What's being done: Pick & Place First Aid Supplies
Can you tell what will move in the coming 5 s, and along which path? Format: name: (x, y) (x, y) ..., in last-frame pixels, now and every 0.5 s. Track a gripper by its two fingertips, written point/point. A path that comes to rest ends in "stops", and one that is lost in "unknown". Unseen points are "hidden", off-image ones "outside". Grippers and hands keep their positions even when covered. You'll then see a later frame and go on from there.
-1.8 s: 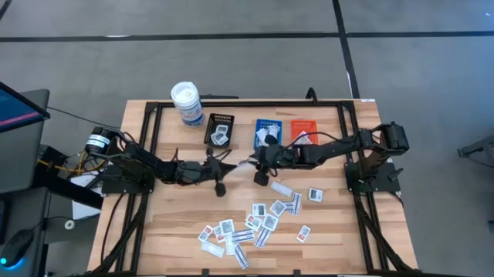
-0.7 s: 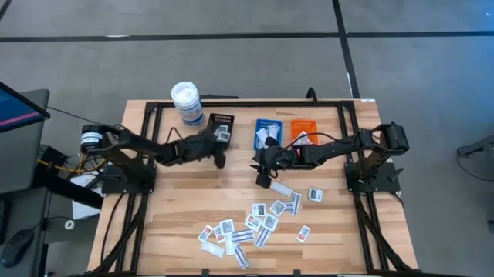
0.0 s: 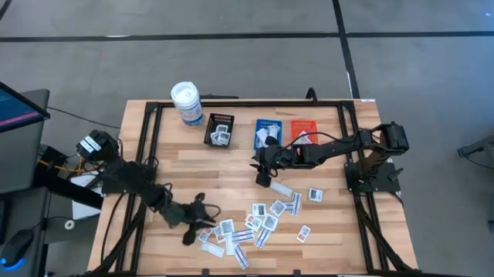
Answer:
small white packet with red print: (205, 233) (206, 233) (207, 234) (211, 222) (218, 205) (225, 199) (225, 202) (227, 197) (228, 194) (229, 193) (231, 190)
left gripper: (215, 221)/(215, 227) (211, 225)/(210, 230) (207, 229)/(206, 233) (210, 220)/(209, 223) (218, 204)/(218, 206) (224, 201)/(224, 202) (227, 202)/(227, 203) (230, 196)/(230, 198) (230, 191)/(230, 193) (231, 188)/(231, 189) (232, 184)/(232, 185)
right gripper: (249, 165)/(251, 158) (249, 165)/(251, 158) (249, 166)/(251, 159) (249, 167)/(251, 160) (249, 169)/(250, 162) (247, 178)/(248, 171) (247, 178)/(248, 171) (247, 178)/(248, 171) (246, 178)/(247, 171) (245, 180)/(245, 173) (242, 182)/(243, 176)

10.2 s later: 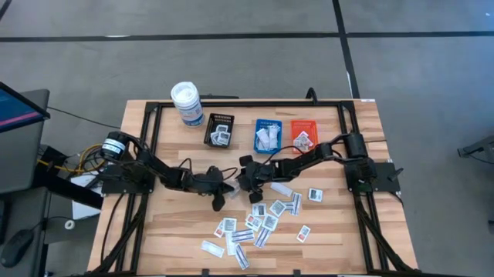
small white packet with red print: (235, 189) (235, 188) (236, 187) (242, 189) (277, 177) hidden hidden (302, 140) stops
right gripper: (239, 188)/(235, 178) (237, 186)/(235, 182) (237, 185)/(236, 184) (242, 187)/(241, 185) (276, 175)/(276, 174) (291, 150)/(291, 148) (297, 144)/(299, 139) (302, 162)/(304, 157) (306, 181)/(309, 175) (309, 193)/(311, 187) (310, 195)/(310, 191)

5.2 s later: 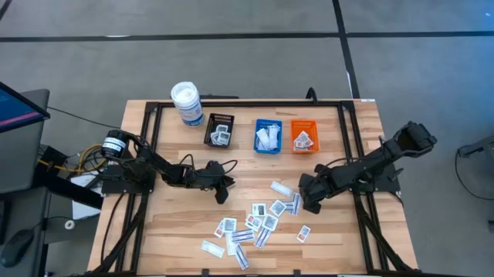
white packet with dark print: hidden hidden (260, 201) (256, 203) (257, 203) (255, 201) (255, 201) (255, 198) (255, 189) (254, 182) (254, 181)
left gripper: (234, 178)/(235, 183) (241, 181)/(241, 186) (252, 185)/(251, 193) (255, 190)/(253, 200) (255, 195)/(252, 204) (254, 195)/(252, 206) (253, 198)/(252, 204) (253, 197)/(253, 199) (255, 189)/(256, 191) (254, 182)/(254, 184) (254, 181)/(254, 182)
right gripper: (310, 194)/(310, 192) (280, 196)/(280, 195) (259, 200)/(257, 198) (255, 202)/(253, 200) (256, 202)/(255, 201) (253, 200)/(252, 199) (254, 200)/(252, 199) (255, 197)/(253, 194) (259, 191)/(254, 183) (256, 184)/(253, 173) (256, 183)/(254, 174)

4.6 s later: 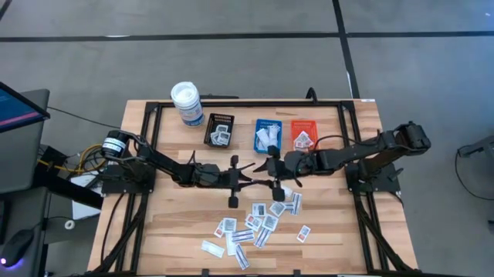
white packet with dark print: (254, 181) (255, 181) (255, 181) (256, 181) (255, 179) (255, 178) (255, 178) (255, 177) (251, 170) (232, 144) (221, 129)
left gripper: (254, 181)/(254, 182) (254, 181)/(254, 182) (254, 181)/(254, 182) (255, 181)/(255, 182) (254, 180)/(254, 181) (254, 178)/(254, 180) (255, 178)/(255, 180) (255, 177)/(255, 180) (251, 171)/(251, 173) (232, 145)/(234, 147) (219, 130)/(220, 132)
right gripper: (255, 182)/(252, 172) (256, 183)/(254, 175) (257, 183)/(256, 178) (257, 184)/(258, 180) (254, 183)/(255, 176) (253, 180)/(254, 176) (253, 179)/(254, 177) (253, 179)/(254, 176) (254, 175)/(254, 168) (259, 162)/(262, 155) (259, 162)/(262, 155)

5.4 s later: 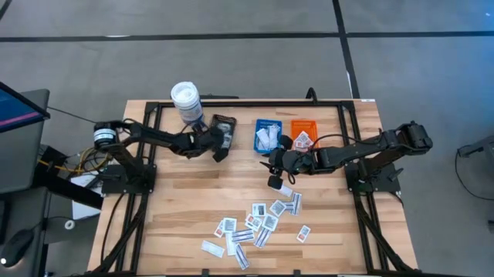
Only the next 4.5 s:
white packet with grey print: (229, 225) (229, 225) (229, 225) (229, 225) (232, 218) (234, 209) (237, 200) (239, 184) (235, 150) (232, 139)
small white packet with red print: (221, 229) (221, 229) (221, 229) (221, 229) (222, 223) (223, 219) (224, 215) stops
black plastic basket: (221, 132) (230, 140) stops
left gripper: (219, 134)/(221, 136) (227, 133)/(230, 138) (236, 181)/(237, 188) (232, 219)/(231, 225) (234, 215)/(234, 216) (236, 204)/(236, 206) (237, 194)/(237, 195) (239, 178)/(239, 180) (233, 145)/(234, 146) (229, 132)/(232, 136)
right gripper: (259, 162)/(262, 155) (259, 162)/(262, 155) (259, 174)/(259, 167) stops

